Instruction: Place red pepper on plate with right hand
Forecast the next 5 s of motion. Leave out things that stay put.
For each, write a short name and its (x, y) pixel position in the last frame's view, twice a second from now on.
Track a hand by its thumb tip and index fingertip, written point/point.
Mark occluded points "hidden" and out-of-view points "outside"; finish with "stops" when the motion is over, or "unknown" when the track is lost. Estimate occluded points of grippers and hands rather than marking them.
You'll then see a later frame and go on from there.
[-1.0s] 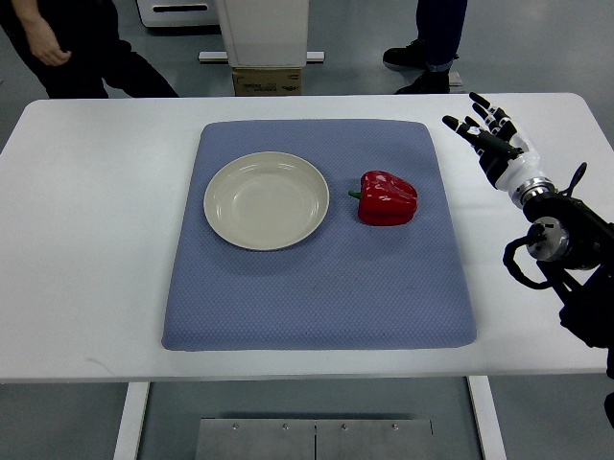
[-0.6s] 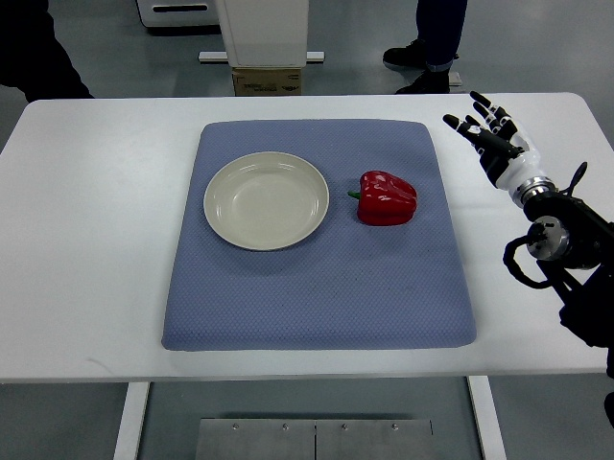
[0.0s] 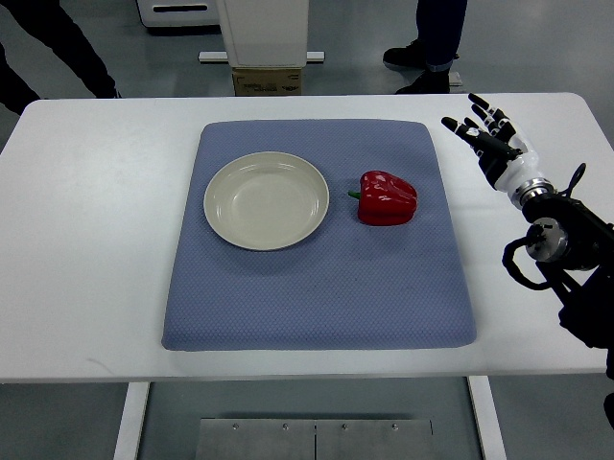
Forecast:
right robot hand: (443, 120)/(470, 95) (443, 119)/(469, 94) (439, 121)/(466, 96) (438, 120)/(464, 95) (420, 133)/(442, 104) (408, 144)/(425, 105) (373, 171)/(372, 113) (369, 195)/(357, 135) (373, 214)/(353, 158) (378, 221)/(358, 171) (380, 211)/(363, 164)

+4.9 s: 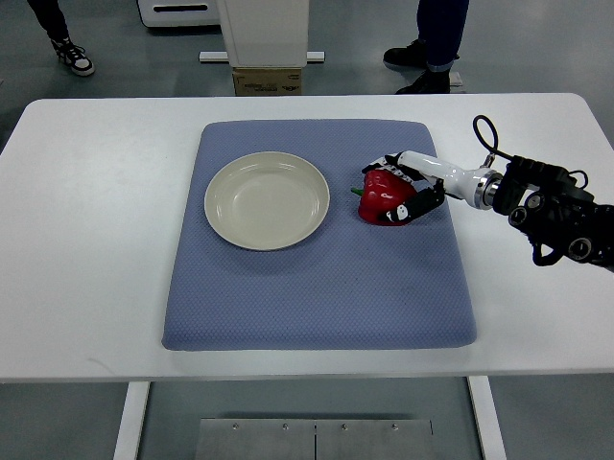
red bell pepper: (387, 197) (388, 167) (330, 139) (296, 143) (273, 177) (275, 194) (279, 200) (283, 206) stops
right robot hand: (380, 217)/(363, 171) (381, 188)/(366, 140) (323, 161)/(307, 110) (289, 166)/(271, 115) (269, 201)/(245, 148) (270, 215)/(248, 165) (280, 191)/(266, 138) (289, 168)/(284, 111) (329, 145)/(339, 95) (400, 130)/(425, 97) (435, 126)/(463, 103)

